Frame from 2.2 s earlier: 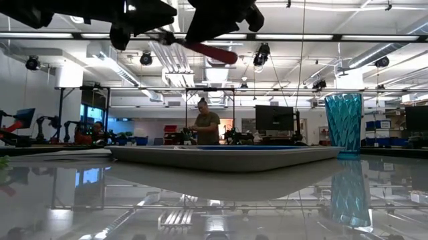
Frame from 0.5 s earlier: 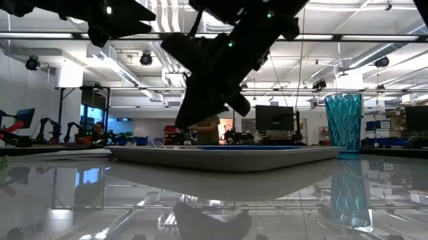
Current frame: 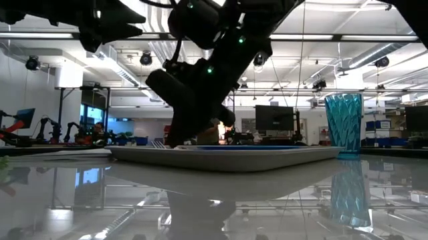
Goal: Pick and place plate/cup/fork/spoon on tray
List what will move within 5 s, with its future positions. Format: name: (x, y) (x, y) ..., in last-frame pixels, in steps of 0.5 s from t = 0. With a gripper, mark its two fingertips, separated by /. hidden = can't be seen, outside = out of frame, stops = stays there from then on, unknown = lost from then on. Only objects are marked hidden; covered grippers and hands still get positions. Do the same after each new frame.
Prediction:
fork with red handle: (185, 147) (207, 141) (189, 148) stops
robot's right gripper: (162, 148)/(162, 148) (165, 159)/(165, 159) (164, 151)/(164, 151) (175, 152)/(175, 152) (196, 166)/(196, 166) (218, 146)/(218, 146) (244, 134)/(244, 133) (248, 82)/(248, 82) (304, 78)/(304, 78) (311, 86)/(315, 85) (309, 101)/(318, 98)

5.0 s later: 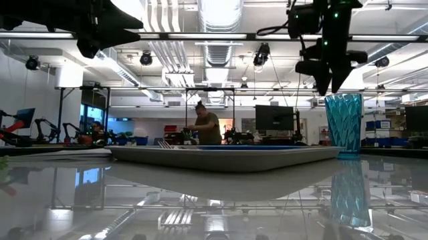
translucent turquoise cup: (344, 125) (344, 125) (331, 107) (288, 89) (235, 90) (191, 100) (176, 108) (168, 113) (164, 115) stops
robot's right gripper: (309, 101)/(318, 98) (313, 107)/(316, 106) (306, 94)/(306, 94) (269, 69)/(269, 69) (213, 63)/(214, 63) (174, 76)/(174, 76) (162, 78)/(162, 78) (155, 88)/(155, 88) (152, 86)/(157, 87) (168, 45)/(172, 49) (210, 37)/(211, 39)

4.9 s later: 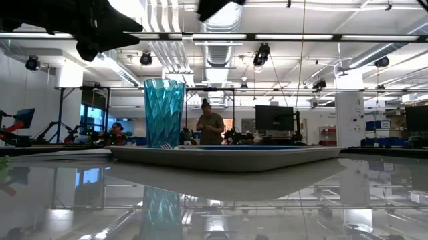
robot's left gripper: (137, 37)/(139, 26) (139, 30)/(138, 20) (121, 14)/(120, 13) (109, 29)/(108, 28) (108, 42)/(107, 41) (108, 44)/(108, 43) (111, 55)/(111, 55) (113, 67)/(112, 67) (114, 81)/(114, 81) (114, 95)/(113, 95) (113, 108)/(112, 108)
robot's right gripper: (194, 32)/(196, 35) (250, 26)/(249, 28) (288, 73)/(288, 73) (301, 68)/(301, 68) (303, 54)/(303, 54) (317, 56)/(317, 56) (327, 51)/(327, 51) stops

